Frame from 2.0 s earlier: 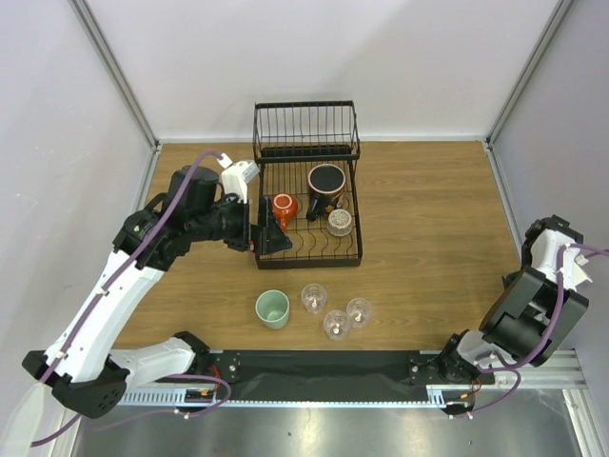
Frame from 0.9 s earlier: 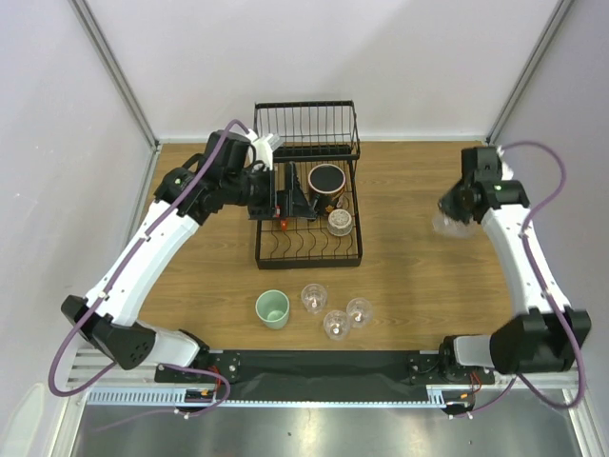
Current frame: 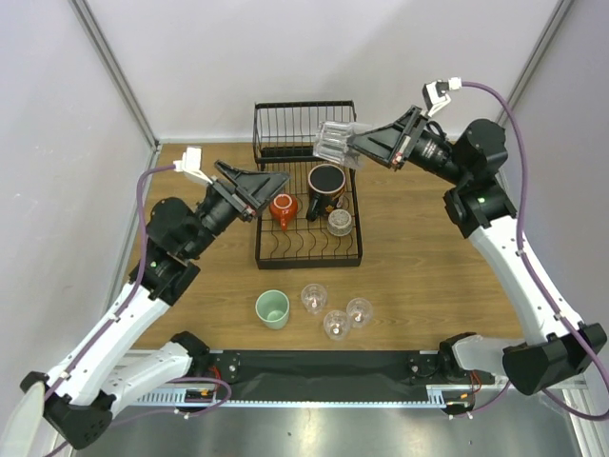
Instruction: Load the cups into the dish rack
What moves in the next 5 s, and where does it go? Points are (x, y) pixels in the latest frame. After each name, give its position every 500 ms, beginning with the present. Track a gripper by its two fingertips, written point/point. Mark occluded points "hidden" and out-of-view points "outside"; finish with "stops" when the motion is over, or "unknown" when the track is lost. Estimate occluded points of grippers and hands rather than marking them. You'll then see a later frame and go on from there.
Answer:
clear faceted glass: (340, 144) (318, 151) (315, 156) (316, 158) (316, 165) (309, 212) (303, 238) (292, 241) (287, 238) (288, 236) (283, 233)
robot's left gripper: (282, 186)/(289, 174) (300, 172)/(316, 170) (302, 154)/(319, 159) (300, 145)/(313, 149) (300, 145)/(314, 148) (284, 183)/(308, 189) (291, 221)/(314, 227) (280, 218)/(303, 224) (279, 215)/(301, 218) (278, 218)/(300, 221) (275, 210)/(297, 213)
robot's right gripper: (348, 140)/(348, 140) (329, 146)/(329, 146) (327, 153)/(327, 153) (328, 155)/(328, 155) (333, 148)/(327, 156) (375, 185)/(396, 197) (392, 209)/(416, 222) (404, 214)/(430, 228) (404, 217)/(431, 232) stops

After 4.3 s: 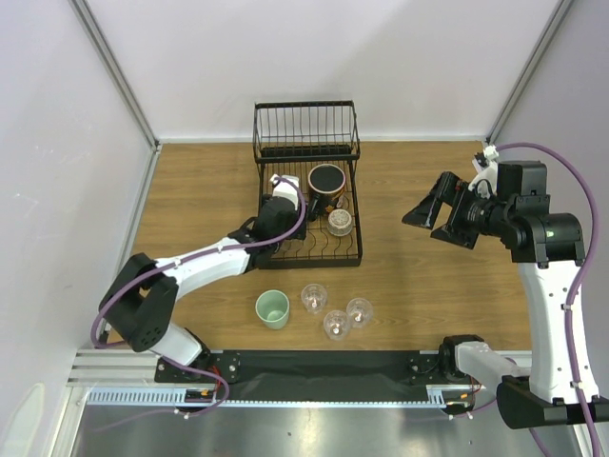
clear faceted glass: (289, 237) (285, 234) (282, 231) (280, 228) (279, 225) (279, 222) (279, 221) hidden hidden hidden (279, 221)
pale green cup: (272, 308) (272, 308) (272, 308) (272, 308) (272, 308) (272, 308) (272, 308) (272, 308) (272, 308) (270, 307) (275, 280)
robot's left gripper: (280, 216)/(302, 220) (277, 213)/(298, 217) (276, 204)/(298, 207) (275, 203)/(296, 205) (266, 211)/(293, 214) (259, 213)/(290, 215) (236, 217)/(266, 210) (232, 231)/(261, 222) (196, 240)/(226, 226) (183, 244)/(213, 230) (185, 234)/(217, 219)
robot's right gripper: (405, 219)/(432, 233) (406, 220)/(433, 234) (405, 220)/(433, 234) (405, 221)/(432, 235) (402, 223)/(429, 238) (402, 226)/(428, 240) (364, 254)/(389, 258) (335, 285)/(355, 280) (278, 288)/(294, 277) (282, 298)/(289, 293) (281, 283)/(281, 283)

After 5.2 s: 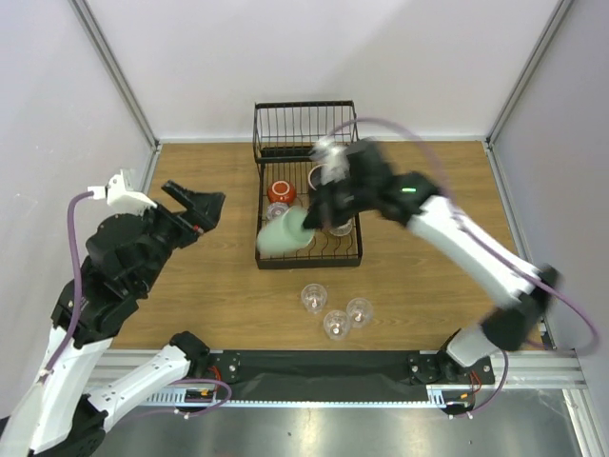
pale green cup: (285, 232) (311, 191) (316, 181) (312, 185) (311, 193) (318, 212) (320, 229) (320, 238) (318, 241) (313, 240) (311, 240)
robot's left gripper: (195, 210)/(222, 193) (270, 196)/(276, 172) (297, 189)/(293, 167) (302, 186)/(296, 169) (296, 191)/(300, 176) (296, 192)/(318, 190) (306, 210)/(329, 214) (307, 220)/(329, 224) (305, 226)/(326, 230) (303, 229)/(326, 232) (292, 231)/(324, 235)
robot's right gripper: (304, 227)/(304, 227) (338, 188)/(338, 188) (338, 183)/(338, 183) (332, 187)/(332, 187) (338, 188)/(358, 196) (394, 211)/(423, 226) (410, 226)/(441, 240) (414, 227)/(445, 240) (413, 227)/(444, 240) (412, 227)/(442, 241) (410, 228)/(439, 242)

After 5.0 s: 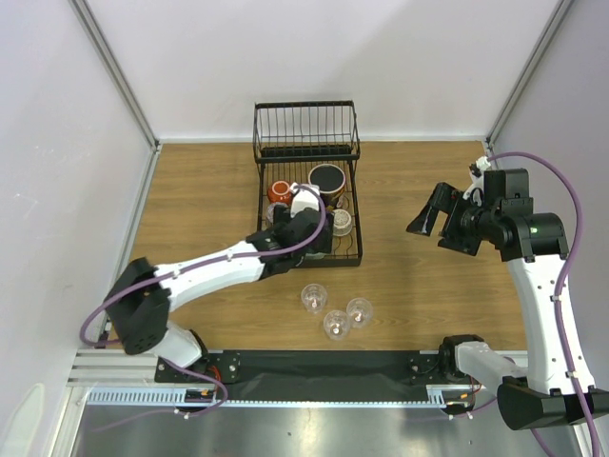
small clear glass: (314, 298) (314, 298) (314, 298) (314, 298) (313, 267) (316, 197) (318, 163) (319, 162) hidden hidden hidden
robot's left gripper: (292, 230)/(324, 234) (278, 240)/(300, 246) (295, 284)/(308, 289) (302, 297)/(306, 298) (305, 275)/(305, 275) (302, 195)/(302, 195) (305, 166)/(305, 166) (310, 167)/(310, 167) (291, 172)/(314, 168) (226, 205)/(257, 201) (204, 232)/(236, 232)
robot's right gripper: (409, 228)/(439, 242) (406, 229)/(435, 243) (394, 241)/(424, 253) (382, 248)/(411, 256) (373, 249)/(398, 254) (359, 178)/(377, 197) (336, 148)/(340, 176) (327, 144)/(328, 165) (311, 140)/(316, 155) (317, 112)/(333, 118) (310, 110)/(328, 110)

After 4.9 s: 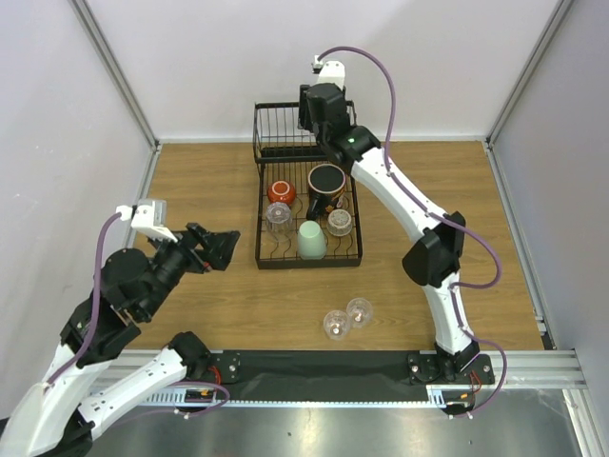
small clear glass: (336, 325) (336, 325) (336, 325) (336, 325) (336, 325) (336, 325) (336, 325) (336, 325) (323, 317) (318, 259) (310, 194)
robot's left gripper: (206, 229)/(237, 230) (200, 237)/(233, 239) (200, 239)/(233, 241) (203, 238)/(237, 240) (224, 235)/(258, 239) (284, 241)/(308, 246) (320, 294)/(337, 307) (321, 314)/(334, 326) (320, 323)/(320, 323) (307, 246)/(307, 246) (296, 196)/(296, 196)
robot's right gripper: (308, 109)/(326, 110) (323, 112)/(342, 112) (330, 122)/(348, 122) (315, 127)/(347, 126) (329, 98)/(366, 101) (370, 199)/(406, 203) (406, 223)/(441, 233) (402, 231)/(436, 240) (395, 231)/(428, 240) (374, 211)/(401, 222) (339, 164)/(347, 186)

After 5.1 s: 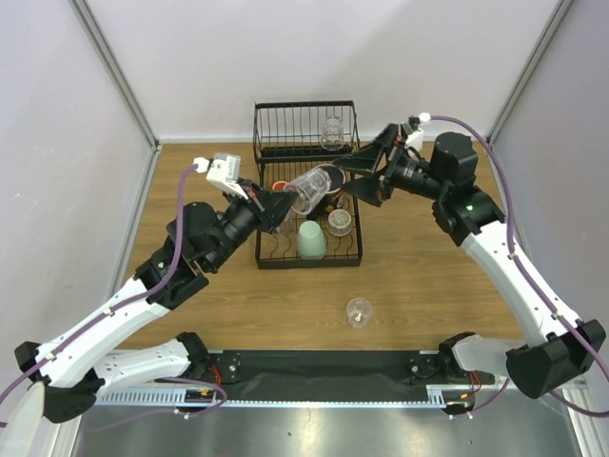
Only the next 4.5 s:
small clear glass: (307, 189) (303, 171) (298, 166) (290, 161) (289, 135) (285, 114) hidden hidden hidden (305, 134)
robot's left gripper: (295, 191)/(295, 191) (291, 174)/(291, 174) (295, 173)/(295, 173) (257, 172)/(282, 168) (226, 206)/(256, 199) (209, 231)/(243, 230) (199, 240)/(234, 240) (197, 243)/(233, 244) (206, 242)/(241, 244) (232, 233)/(265, 233)
robot's right gripper: (335, 162)/(342, 185) (319, 151)/(320, 177) (312, 150)/(311, 162) (296, 145)/(297, 158) (293, 113)/(304, 120) (285, 102)/(301, 102) (291, 116)/(307, 114) (295, 124)/(316, 121) (289, 118)/(323, 114) (347, 149)/(380, 146)

